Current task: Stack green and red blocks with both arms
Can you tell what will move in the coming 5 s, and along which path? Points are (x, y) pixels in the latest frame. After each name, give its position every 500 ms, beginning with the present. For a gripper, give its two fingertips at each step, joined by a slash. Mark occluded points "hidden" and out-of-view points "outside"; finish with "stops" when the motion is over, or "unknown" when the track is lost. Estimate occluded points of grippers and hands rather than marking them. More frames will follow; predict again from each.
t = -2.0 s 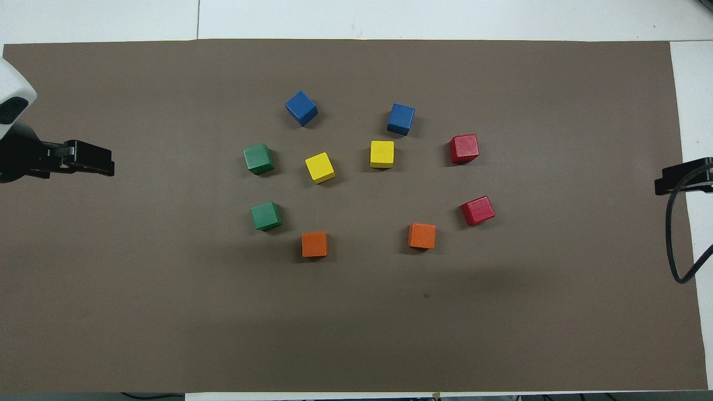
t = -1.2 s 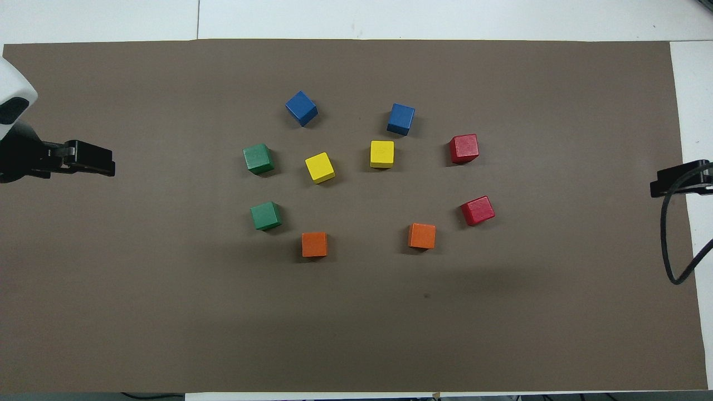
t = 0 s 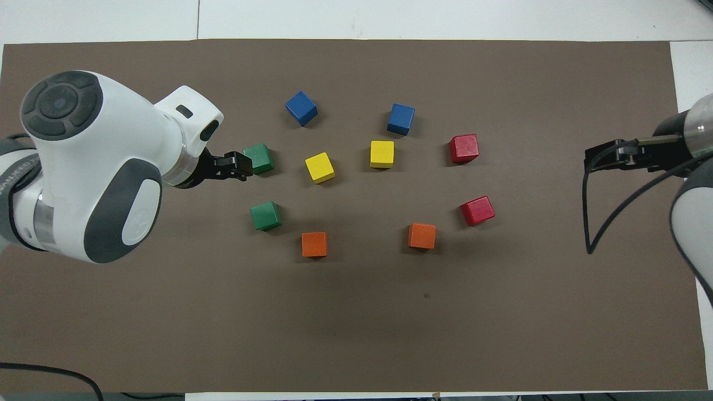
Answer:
green block: (266, 216) (266, 216) (266, 216) (266, 216) (266, 216) (267, 217) (261, 214) (157, 189) (141, 183) stops
red block: (478, 211) (478, 211) (478, 211) (478, 211) (478, 211) (478, 211) (478, 211) (478, 211) (518, 186) (559, 176) (559, 184)
robot's left gripper: (241, 173)/(192, 180) (272, 181)/(226, 189) (277, 192)/(235, 201) (278, 203)/(239, 214) (280, 205)/(242, 219) (282, 207)/(246, 220) (263, 206)/(240, 213) (159, 186)/(135, 188) (150, 181)/(126, 183) stops
robot's right gripper: (646, 163)/(587, 164) (562, 165)/(511, 166) (524, 177)/(479, 175) (503, 175)/(461, 180) (500, 182)/(460, 189) (500, 199)/(461, 206) (496, 204)/(458, 211) (493, 205)/(459, 211) (527, 184)/(503, 185) (575, 172)/(551, 172) (567, 180)/(544, 180)

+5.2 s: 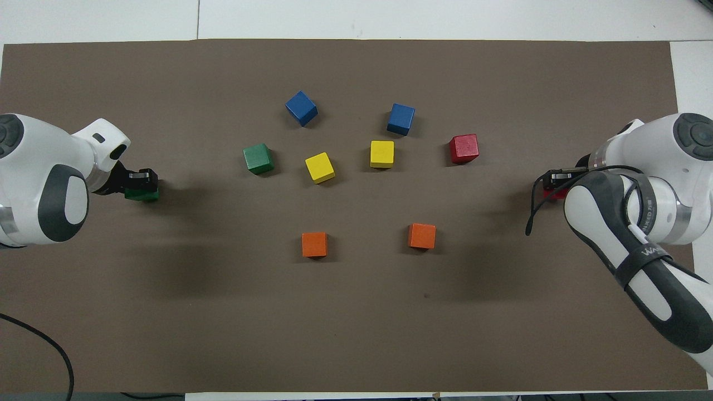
green block: (258, 159) (258, 159) (258, 159) (258, 159) (258, 159) (258, 159) (257, 160) (235, 163) (161, 164) (125, 177) (123, 181)
robot's left gripper: (151, 185)/(128, 188) (154, 186)/(129, 189) (166, 151)/(124, 158) (268, 139)/(228, 150) (268, 139)/(229, 150) (271, 148)/(234, 160) (273, 151)/(240, 163) (257, 157)/(236, 165) (160, 161)/(134, 165) (140, 174)/(115, 176) (136, 179)/(111, 181)
robot's right gripper: (571, 184)/(548, 184) (571, 189)/(548, 189) (572, 190)/(549, 189) (588, 166)/(547, 167) (551, 122)/(506, 130) (503, 124)/(461, 130) (482, 121)/(441, 127) (483, 123)/(444, 128) (479, 130)/(442, 135) (473, 136)/(451, 138) (495, 131)/(472, 132)

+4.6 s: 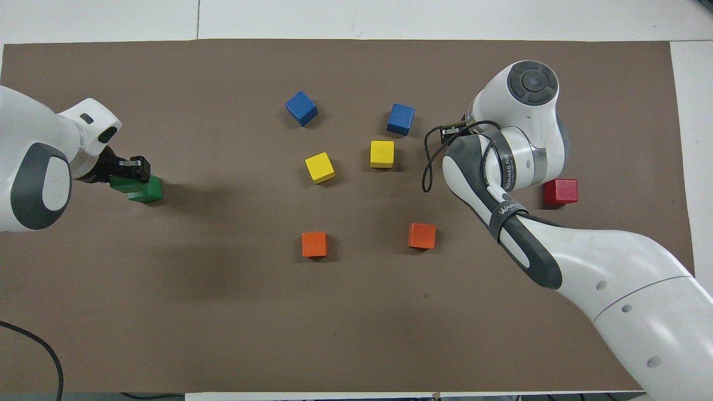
red block: hidden hidden hidden (577, 168) (569, 180) (572, 185) (576, 187) stops
robot's left gripper: (143, 176)/(118, 179) (135, 180)/(110, 182) (137, 184)/(114, 187) (139, 186)/(116, 190) (140, 186)/(117, 190) (141, 186)/(118, 190) (147, 183)/(107, 191) (126, 175)/(81, 182) (73, 185)/(15, 195) (79, 193)/(19, 200) (88, 184)/(28, 190)
robot's right gripper: (473, 137)/(452, 139) (510, 125)/(486, 127) (581, 131)/(556, 131) (585, 159)/(561, 159) (574, 165)/(551, 165) (576, 167)/(553, 167) (579, 173)/(555, 173) (584, 178)/(560, 177) stops

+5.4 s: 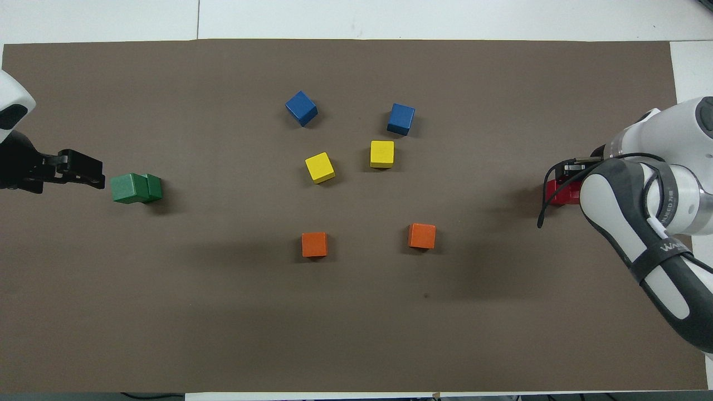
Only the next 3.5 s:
robot's right gripper: (584, 179)/(560, 178) (584, 179)/(560, 178) (593, 177)/(555, 176) (601, 165)/(559, 164) (653, 142)/(598, 143) (693, 166)/(631, 168) (695, 175)/(633, 176) (705, 182)/(643, 181)

